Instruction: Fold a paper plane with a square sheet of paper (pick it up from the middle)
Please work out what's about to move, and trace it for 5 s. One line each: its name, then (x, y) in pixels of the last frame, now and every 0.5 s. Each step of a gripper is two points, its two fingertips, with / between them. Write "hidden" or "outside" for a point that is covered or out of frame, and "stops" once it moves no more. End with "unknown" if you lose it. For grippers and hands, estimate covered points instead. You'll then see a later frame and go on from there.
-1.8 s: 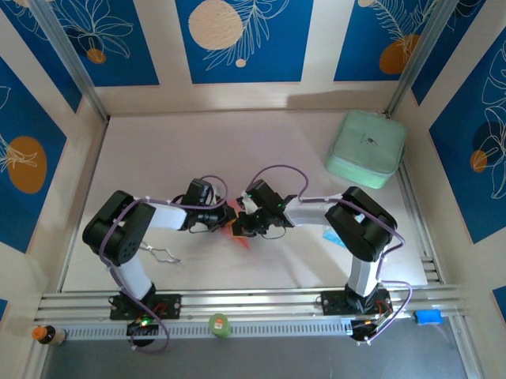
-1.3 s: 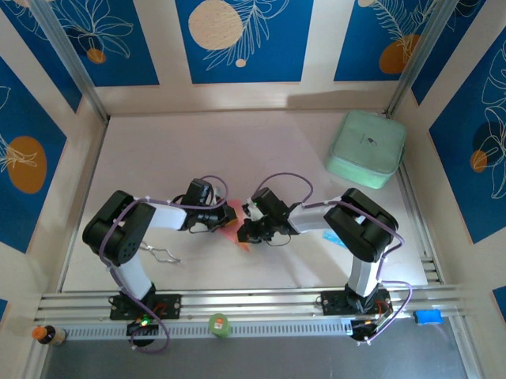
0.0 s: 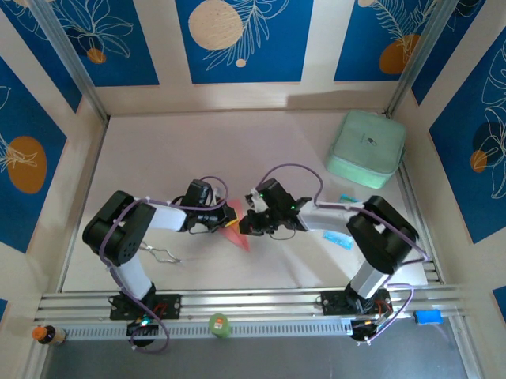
robot's left gripper: (236, 219)/(237, 218) (236, 219)/(237, 218) (235, 218)/(236, 218) (234, 218)/(234, 218) (234, 219)/(235, 218) (227, 208)/(227, 208) (215, 196)/(215, 196) (237, 208)/(237, 208) (237, 215)/(237, 215) stops

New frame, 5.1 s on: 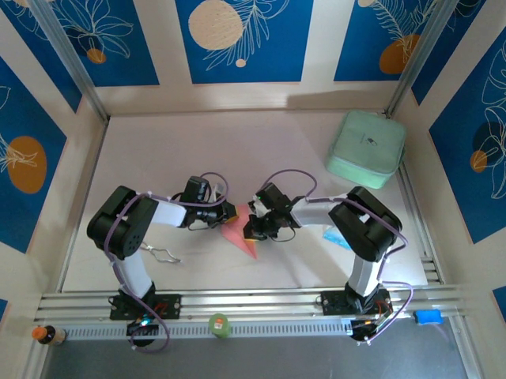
robot's left gripper: (237, 215)/(237, 215) (237, 215)/(237, 215) (237, 215)/(237, 215) (237, 215)/(237, 215) (236, 215)/(236, 215) (235, 215)/(235, 215) (235, 215)/(235, 215) (235, 215)/(235, 215) (234, 216)/(234, 215) (228, 214)/(233, 211) (223, 208)/(229, 204)
robot's right gripper: (245, 238)/(245, 238) (237, 229)/(237, 229) (245, 245)/(245, 245) (257, 262)/(258, 262) (257, 253)/(263, 255) (253, 256)/(258, 258) (250, 254)/(255, 256) (246, 246)/(251, 248) (248, 245)/(248, 245) (250, 245)/(250, 245) (256, 245)/(256, 245)

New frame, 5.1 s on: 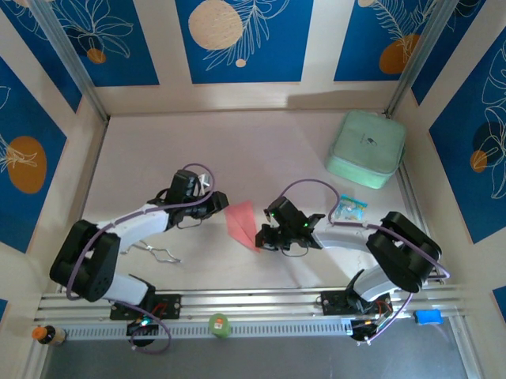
pink folded paper: (243, 224) (253, 216) (263, 207) (264, 209) (254, 217) (255, 217) (256, 217) (259, 221) stops
robot's left gripper: (222, 207)/(228, 203) (217, 201)/(224, 197) (211, 199)/(219, 195) (194, 197)/(204, 192) (179, 200)/(191, 193) (197, 206)/(207, 201) (200, 205)/(210, 200) (203, 206)/(213, 202) (220, 208)/(225, 205) (244, 207)/(247, 206) (252, 209)/(255, 208)
robot's right gripper: (257, 244)/(257, 244) (263, 236)/(263, 236) (273, 229)/(273, 229) (276, 227)/(277, 227) (254, 236)/(264, 232) (260, 226)/(261, 226) (262, 234)/(262, 234) (258, 237)/(258, 237) (266, 226)/(266, 227) (275, 225)/(277, 226) (274, 227)/(276, 228)

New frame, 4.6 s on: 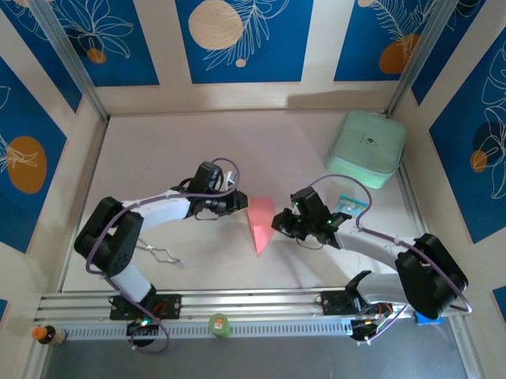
robot's left gripper: (246, 207)/(249, 206) (253, 209)/(255, 208) (250, 221)/(251, 220) (251, 222)/(252, 222) (251, 222)/(252, 222) (251, 222)/(252, 222) (251, 222)/(252, 222) (249, 221)/(253, 219) (243, 212)/(250, 212) (251, 232)/(261, 238) (251, 234)/(260, 242)
robot's right gripper: (274, 224)/(276, 225) (273, 228)/(276, 230) (273, 229)/(278, 232) (275, 224)/(282, 230) (272, 222)/(277, 226) (270, 215)/(275, 219) (268, 212)/(272, 215) (269, 214)/(270, 214) (269, 218)/(270, 218) stops

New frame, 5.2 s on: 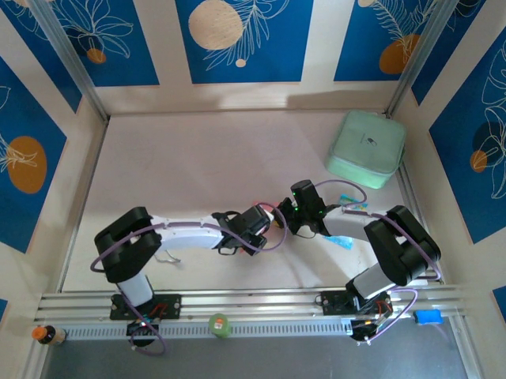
robot's left gripper: (251, 236)/(259, 243) (250, 235)/(257, 241) (251, 235)/(255, 239) (252, 235)/(254, 237) (251, 234)/(255, 237) (252, 235)/(254, 236) (258, 238)/(259, 238) (260, 237)/(261, 238) stops
robot's right gripper: (271, 217)/(271, 217) (271, 215)/(271, 215) (271, 215)/(271, 215) (271, 215)/(271, 215) (271, 215)/(271, 215) (271, 214)/(273, 217) (289, 209)/(295, 216) (291, 215)/(298, 222) (289, 219)/(291, 222) (273, 227)/(273, 227) (268, 224)/(268, 224)

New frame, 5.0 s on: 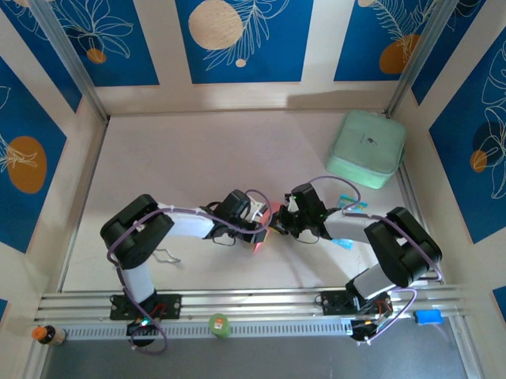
robot's right gripper: (268, 224)/(268, 224) (268, 222)/(268, 222) (268, 222)/(268, 222) (268, 222)/(268, 222) (269, 221)/(269, 222) (277, 222)/(277, 222) (276, 218)/(276, 218) (272, 215)/(272, 216) stops

